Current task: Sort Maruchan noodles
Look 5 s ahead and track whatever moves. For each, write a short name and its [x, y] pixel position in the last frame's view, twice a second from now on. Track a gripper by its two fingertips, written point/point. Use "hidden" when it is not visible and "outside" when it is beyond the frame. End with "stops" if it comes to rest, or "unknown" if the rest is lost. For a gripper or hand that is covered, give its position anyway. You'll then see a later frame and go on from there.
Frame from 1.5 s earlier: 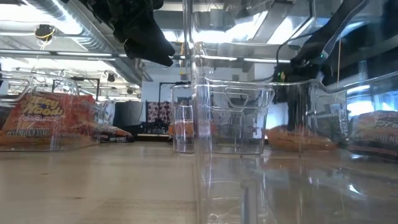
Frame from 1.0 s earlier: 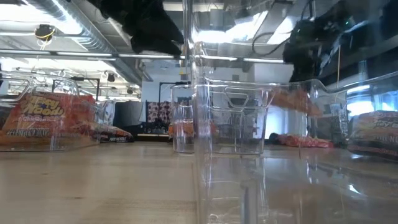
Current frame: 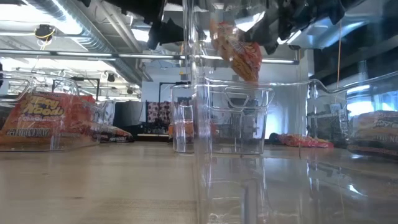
orange chicken noodle packet: [236, 52] [232, 44] [227, 36] [222, 28] [226, 17] [229, 5] [227, 13] [224, 24] [221, 36] [186, 31] [150, 27]
robot's left gripper: [201, 36]/[211, 9] [209, 57]/[221, 30] [215, 45]/[219, 33] [215, 25]/[217, 11] outside outside outside outside [215, 21]/[218, 2] [214, 42]/[217, 28] [192, 32]/[193, 24]
robot's right gripper: [238, 36]/[238, 36] [230, 31]/[230, 31] [225, 17]/[225, 18] [284, 5]/[273, 27] outside/[244, 12] outside [229, 12]/[227, 17] [223, 41]/[222, 46] [220, 39]/[219, 44] [219, 34]/[218, 40] outside/[224, 22]

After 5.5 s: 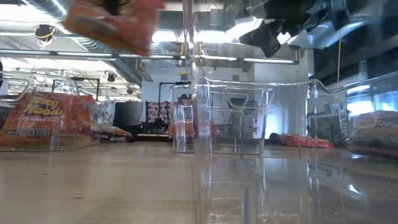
orange chicken noodle packet: [115, 22] [50, 55] [38, 100] [30, 114] [30, 116] [32, 119] stops
orange chicken noodle packet: [192, 131] [192, 131] [192, 131] [192, 131] [192, 131] [192, 131] [192, 131] [192, 131] [192, 131] [208, 131] [213, 131]
robot's left gripper: [114, 23]/[112, 16] [43, 59]/[40, 55] [42, 104]/[38, 102] [41, 114]/[34, 114] [49, 108]/[40, 109] [55, 100]/[50, 102] [140, 40]/[145, 31] [167, 88]/[175, 85] [169, 125]/[179, 120] [190, 121]/[198, 114] [196, 120]/[203, 113]
robot's right gripper: [252, 7]/[240, 32] [247, 27]/[236, 50] [246, 31]/[235, 53] [245, 29]/[234, 51] [245, 29]/[234, 52] [244, 36]/[233, 58] [250, 35]/[246, 49] [240, 62]/[244, 72] [240, 92]/[247, 100] [240, 102]/[247, 109] [237, 105]/[245, 115]

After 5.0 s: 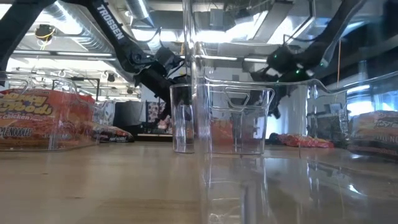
orange chicken noodle packet: [213, 131] [211, 131] [213, 131] [213, 129] [208, 112] [204, 95] [199, 79] [196, 68] [190, 55] [193, 29] [201, 22]
clear plastic bin: [298, 143] [256, 142] [215, 141] [208, 141] stops
robot's left gripper: [196, 120]/[203, 113] [197, 120]/[205, 112] [197, 120]/[204, 113] [198, 119]/[205, 112] [195, 88]/[201, 80] [195, 58]/[199, 49] [191, 68]/[195, 60] [194, 65]/[196, 61] [188, 57]/[189, 52] [189, 22]/[190, 15] [197, 15]/[199, 6]
robot's right gripper: [237, 105]/[245, 115] [222, 112]/[229, 122] [219, 111]/[222, 123] [219, 115]/[219, 116] [221, 92]/[221, 92] [215, 69]/[215, 69] [205, 54]/[205, 54] [199, 42]/[199, 42] [235, 36]/[234, 47] [236, 28]/[231, 43] [221, 17]/[219, 32]

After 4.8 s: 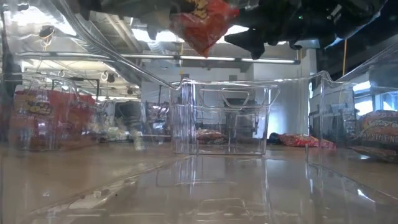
orange chicken noodle packet: [200, 22] [202, 21] [202, 20] [201, 33] [200, 45] [201, 52] [201, 57] [190, 54] [134, 31] [76, 42] [48, 82]
robot's left gripper: [193, 16]/[195, 8] [198, 12]/[200, 3] [199, 10]/[200, 0] [182, 18]/[182, 1] outside [200, 32]/[202, 18] [201, 61]/[203, 50] [195, 64]/[196, 61] [138, 31]/[138, 28] [61, 35]/[61, 32] [29, 78]/[27, 75]
robot's right gripper: [229, 16]/[225, 32] [215, 11]/[212, 27] [204, 7]/[202, 17] [204, 22]/[202, 28] [208, 55]/[207, 59] [207, 56]/[206, 60] [207, 57]/[206, 61] [205, 48]/[204, 58] [242, 21]/[233, 41] [246, 36]/[238, 55] [245, 37]/[237, 55]

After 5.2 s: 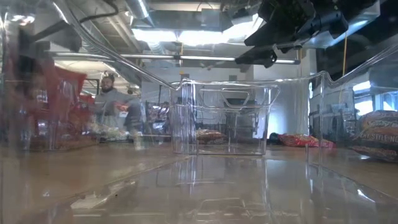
orange chicken noodle packet: [45, 100] [40, 110] stops
black fire noodle packet: [379, 129] [379, 129] [379, 129] [379, 129] [379, 129] [379, 129] [379, 129] [379, 130] [377, 120] [368, 97] [359, 96]
robot's left gripper: [21, 95]/[18, 94] [15, 112]/[12, 110] [9, 93]/[1, 86] [139, 18]/[138, 7] [190, 28]/[188, 13] [197, 36]/[192, 18] [195, 32]/[190, 13] [195, 33]/[191, 15] [197, 35]/[193, 18] [197, 35]/[193, 17] [198, 36]/[196, 20]
robot's right gripper: [245, 37]/[237, 55] [245, 37]/[237, 56] [245, 37]/[237, 56] [246, 38]/[240, 58] [296, 18]/[282, 50] outside outside outside outside [361, 57]/[361, 57] [356, 62]/[356, 62]

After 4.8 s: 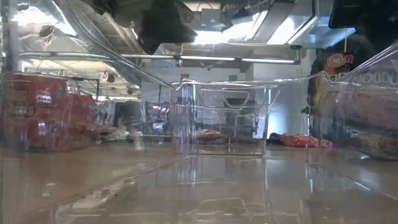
black fire noodle packet: [359, 86] [359, 111] [359, 124] [358, 129] [358, 129] [358, 129] [354, 108] [317, 67] [249, 41] [223, 80] [220, 111]
robot's left gripper: [197, 35]/[194, 18] [199, 34]/[197, 18] [199, 34]/[197, 18] [199, 34]/[198, 17] [199, 33]/[198, 16] [199, 33]/[198, 16] [199, 33]/[198, 16] [175, 0]/outside [160, 36]/[153, 21] [163, 52]/[159, 42] [163, 51]/[159, 40]
robot's right gripper: [356, 61]/[356, 61] [355, 75]/[355, 75] [363, 88]/[355, 100] [342, 81]/[340, 96] [360, 100]/[354, 116] [368, 113]/[359, 135] [366, 126]/[363, 133] [311, 62]/[310, 65] [236, 34]/[236, 35] [214, 84]/[214, 84] [215, 119]/[214, 119]

